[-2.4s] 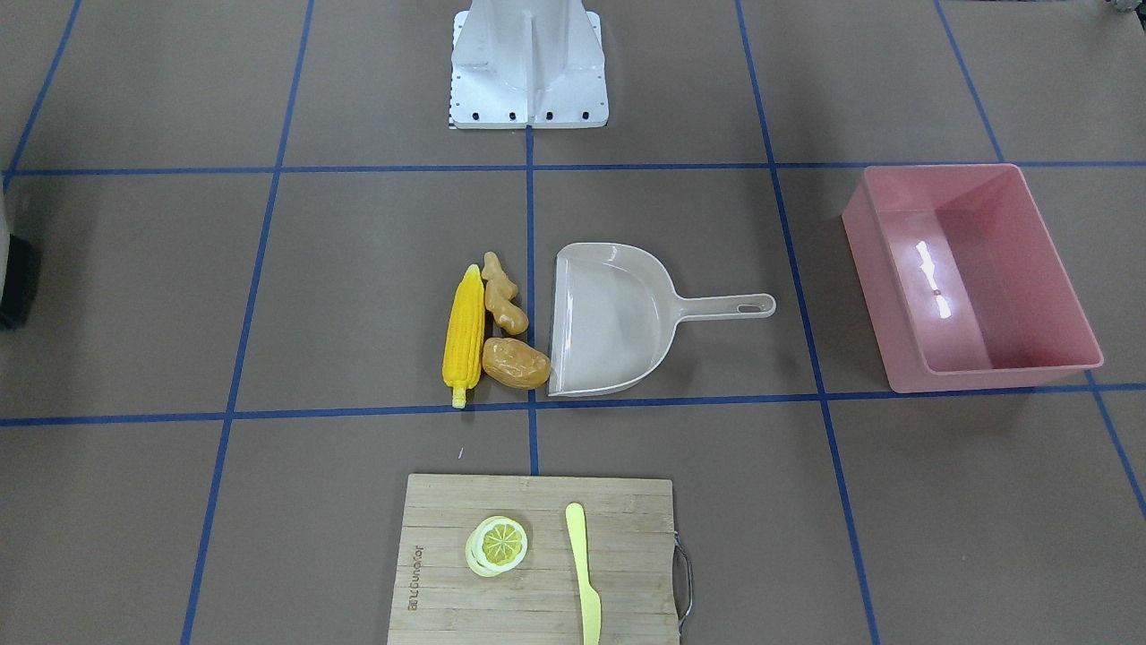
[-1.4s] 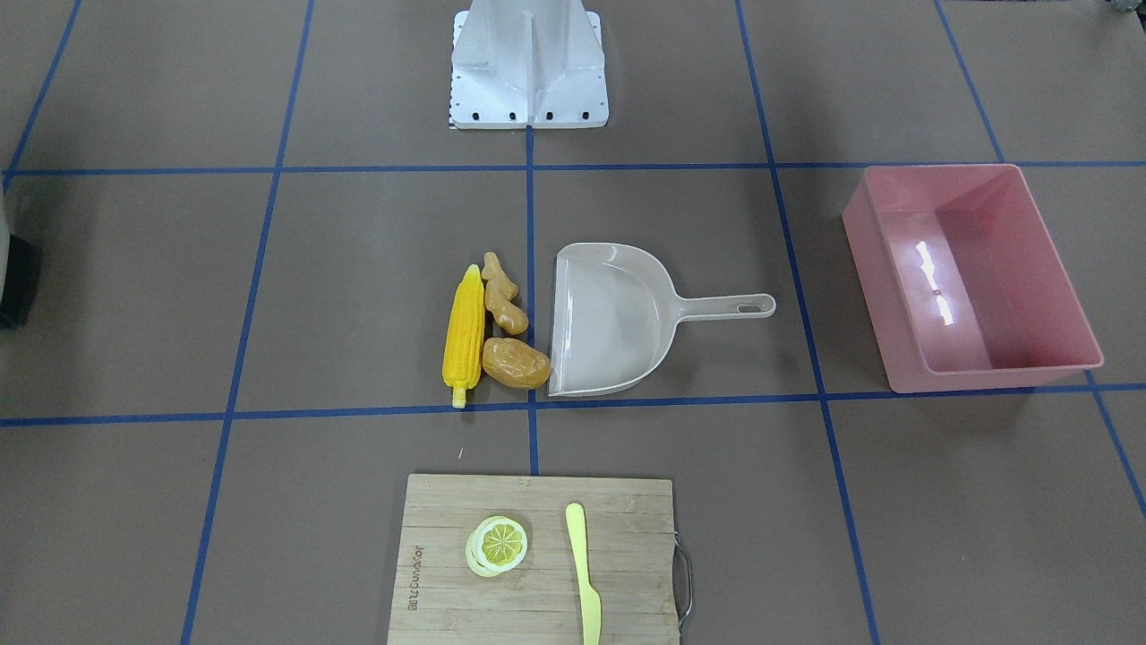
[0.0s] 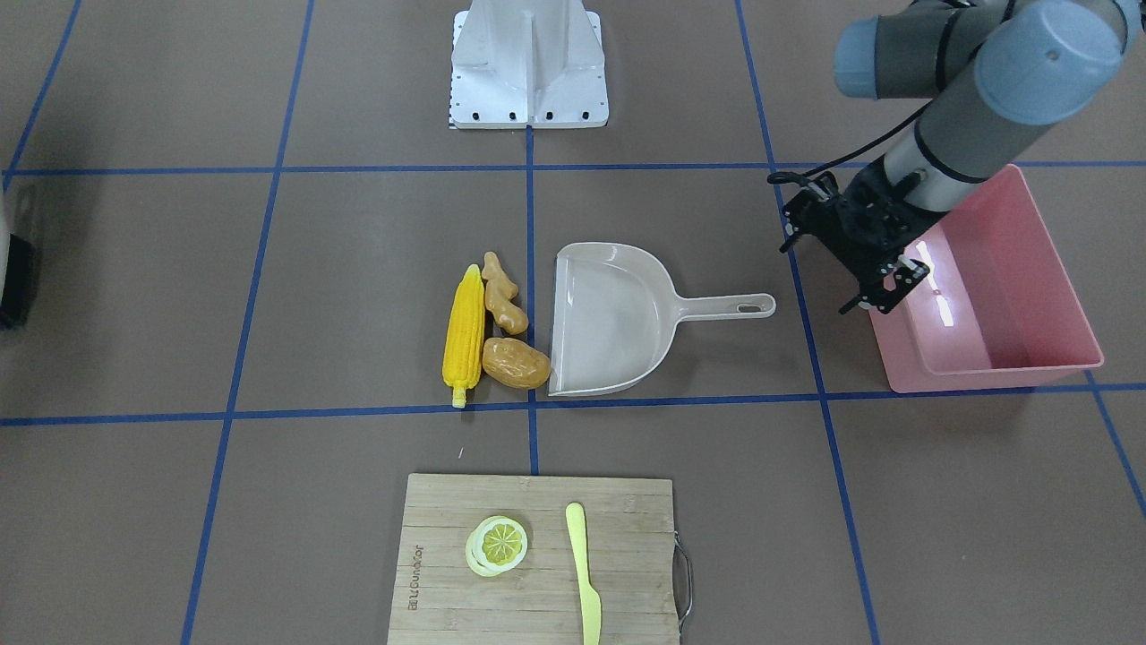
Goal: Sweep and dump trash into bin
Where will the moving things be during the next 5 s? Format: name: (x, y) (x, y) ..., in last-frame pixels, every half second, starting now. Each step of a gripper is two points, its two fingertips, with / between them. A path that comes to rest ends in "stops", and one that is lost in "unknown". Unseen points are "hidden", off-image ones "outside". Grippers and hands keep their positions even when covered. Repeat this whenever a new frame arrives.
white brush with black bristles: (7, 262) (7, 262) (7, 262) (7, 262) (7, 262) (10, 259) (19, 251) (29, 243) (138, 252) (271, 264) (360, 278)
robot's left gripper: (841, 309)/(786, 254) (787, 292)/(739, 231) (720, 266)/(688, 201) (695, 250)/(675, 186) (713, 279)/(712, 223) (722, 317)/(716, 258) (709, 341)/(699, 282) (690, 341)/(681, 285) stops
robot's right gripper: outside outside outside outside outside (15, 175)/outside (6, 174)/outside (28, 156)/(9, 160) (147, 164)/(128, 167) (291, 172)/(272, 174) (368, 192)/(350, 193)

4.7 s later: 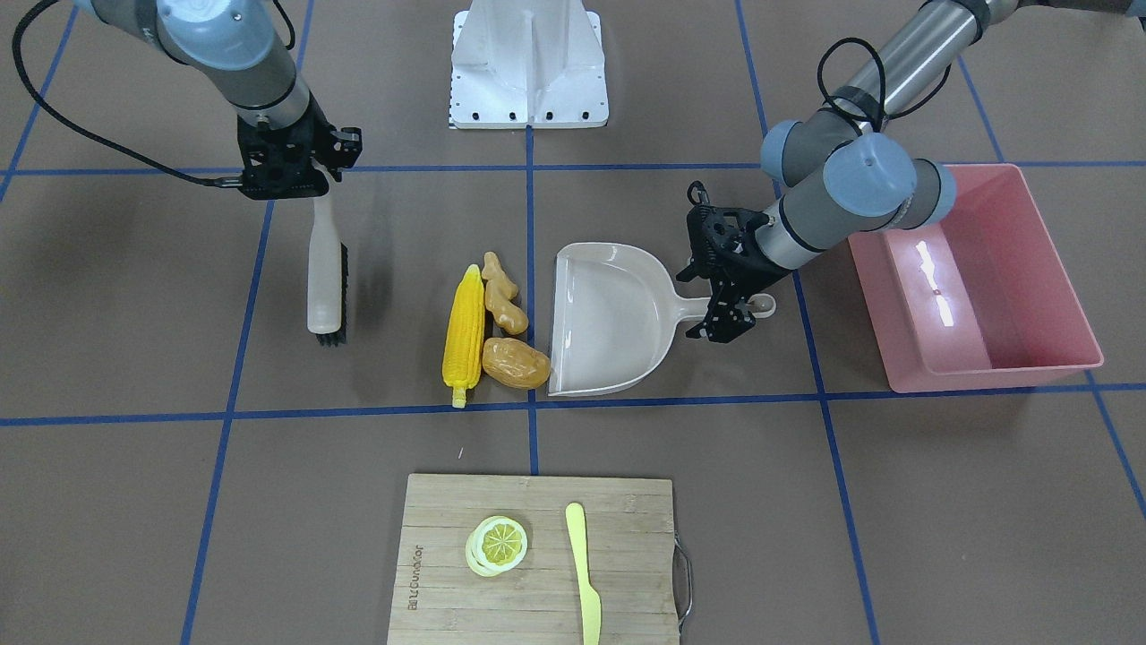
white brush with black bristles: (326, 269) (384, 284) (442, 299) (499, 299) (539, 294) (577, 288) (589, 291) (540, 305) (438, 320) (336, 335) (205, 330)
yellow corn cob: (464, 335) (466, 335) (471, 335) (529, 333) (565, 333) (599, 333) (614, 334) (607, 335) (603, 333) stops
tan ginger root: (503, 296) (503, 296) (506, 295) (548, 285) (583, 282) (619, 279) (634, 280) (627, 283) (624, 282) stops
brown potato: (516, 364) (518, 364) (523, 363) (576, 357) (609, 351) (640, 345) (656, 342) stops
robot's left gripper: (685, 337)/(676, 287) (686, 341)/(676, 292) (684, 344)/(673, 295) (683, 345)/(672, 295) (683, 344)/(672, 295) (683, 345)/(672, 295) (683, 345)/(672, 296) (683, 345)/(673, 297) (681, 342)/(672, 300) (675, 331)/(671, 313) (673, 322)/(673, 321)
robot's right gripper: (329, 176)/(310, 177) (398, 208)/(381, 208) (452, 212)/(435, 212) (505, 213)/(488, 214) (558, 205)/(541, 206) (594, 197)/(577, 197) (590, 203)/(572, 204) (567, 204)/(548, 206) (509, 212)/(490, 213) (315, 233)/(294, 234) (128, 235)/(106, 235)

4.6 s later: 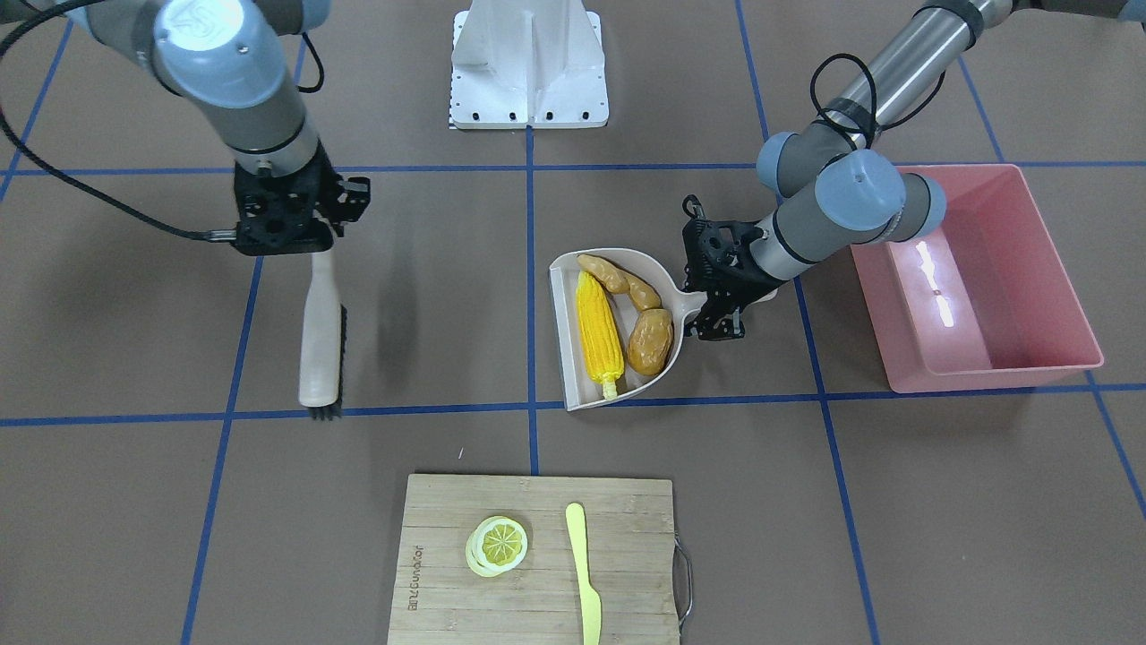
white dustpan: (632, 322) (632, 316) (632, 310) (739, 292) (875, 271) (987, 254) (1043, 248) (1099, 241) (1087, 242) (1058, 245) (981, 255)
white brush with black bristles: (322, 337) (187, 330) (52, 322) (17, 310) (8, 296) (2, 287) (3, 288) (3, 288) (6, 284) (10, 279) (12, 274)
yellow corn cob: (598, 331) (600, 327) (601, 322) (710, 303) (848, 281) (943, 268) (935, 279) (927, 290) (921, 300) (915, 309) (911, 315)
tan ginger root: (620, 281) (620, 274) (620, 267) (716, 249) (839, 228) (933, 215) (958, 221) (984, 226) (964, 227) (934, 226) (913, 226)
brown potato: (650, 340) (651, 336) (652, 331) (763, 306) (904, 276) (1002, 253) (999, 249) (996, 245) (973, 252) (945, 262) (926, 269)
robot's left gripper: (675, 330)/(671, 314) (673, 322)/(673, 321) (674, 315)/(674, 314) (755, 303)/(754, 302) (923, 257)/(922, 256) (1048, 225)/(1047, 225) outside outside outside outside (1027, 246)/(1026, 245)
robot's right gripper: (287, 236)/(265, 237) (113, 234)/(91, 235) (46, 229)/(25, 230) (23, 209)/(3, 210) (11, 190)/outside (8, 193)/outside (7, 194)/outside (8, 196)/outside (7, 196)/outside (11, 198)/outside (17, 204)/outside

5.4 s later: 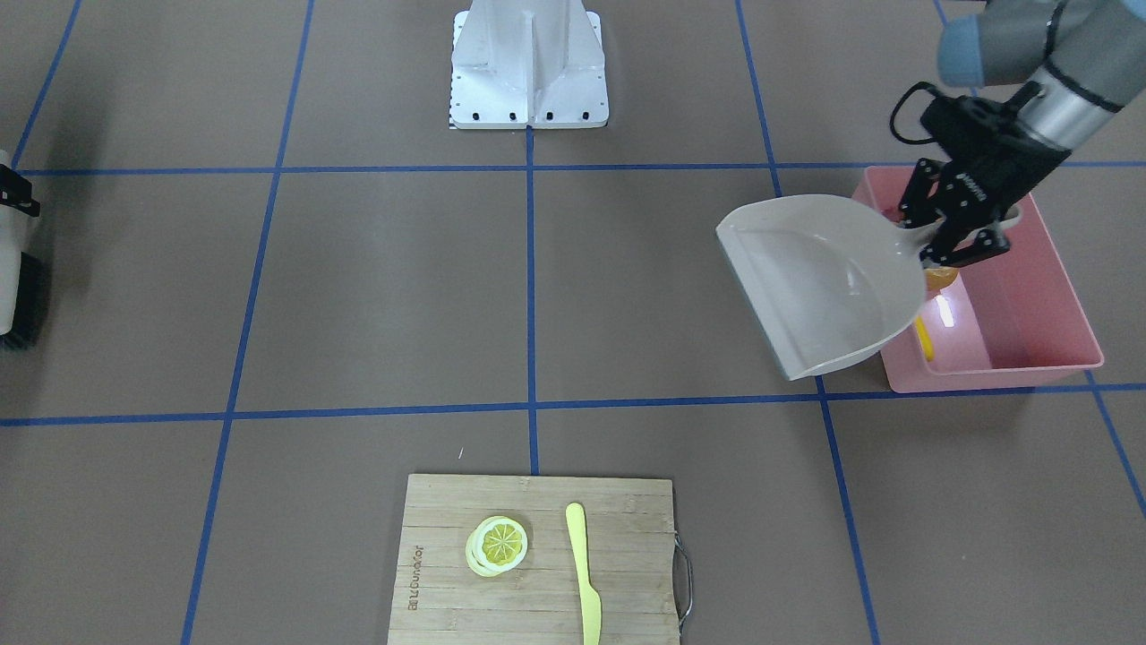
white dustpan: (838, 276) (763, 276) (687, 276) (612, 276) stops
robot's left gripper: (833, 275)/(833, 274) (701, 276)/(701, 276) (660, 276)/(660, 276) (654, 284)/(652, 266) (674, 292)/(665, 239) (798, 328)/(767, 274) (1063, 329)/(993, 278) outside outside outside outside
robot's right gripper: (17, 215)/outside outside outside outside outside outside outside stops

